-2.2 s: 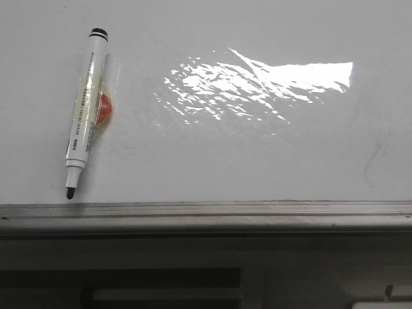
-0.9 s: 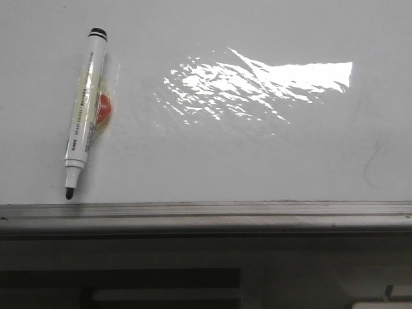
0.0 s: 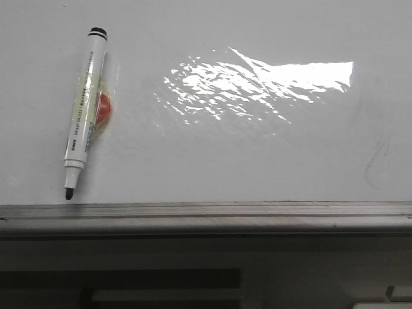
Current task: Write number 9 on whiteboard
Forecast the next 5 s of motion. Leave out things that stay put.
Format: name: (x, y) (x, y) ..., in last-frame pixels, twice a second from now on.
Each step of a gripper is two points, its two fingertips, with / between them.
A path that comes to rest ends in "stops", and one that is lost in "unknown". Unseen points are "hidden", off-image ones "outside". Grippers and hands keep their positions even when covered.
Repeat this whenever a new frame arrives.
white marker with taped red magnet: (85, 113) (85, 113) (85, 113) (85, 113) (85, 113) (85, 113) (104, 111) (125, 120) (145, 131) (158, 124) (193, 48)
left black gripper: outside outside outside outside (92, 144)/(72, 140) (100, 156)/(82, 152) (108, 163)/(91, 157) (118, 180)/(100, 163) (129, 200)/(109, 169) (103, 156)/(85, 126) outside
right black gripper: outside outside outside outside outside outside outside outside (156, 82)/(205, 87) (164, 78)/(202, 83) outside

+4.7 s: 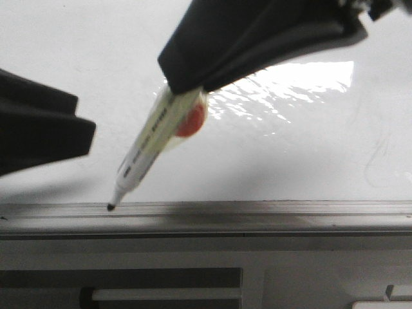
white marker with taped red magnet: (164, 120) (212, 0) (204, 38) (229, 84) (163, 84) (138, 82) (136, 78) (92, 116) (80, 126) stops
left black gripper: (92, 138)/(75, 109) outside outside outside (140, 131)/(117, 102) (139, 129)/(118, 104) (136, 125)/(118, 107) (101, 139)/(83, 130) (95, 141)/(76, 136) (98, 130)/(80, 127) (66, 42)/(41, 70)
right black gripper: (167, 77)/(201, 81) outside (203, 4)/(228, 12) (223, 49)/(249, 55) (156, 38)/(193, 50) (130, 33)/(171, 47) (105, 20)/(175, 42) (83, 4)/(175, 30) (80, 1)/(173, 28) (82, 0)/(172, 25) outside

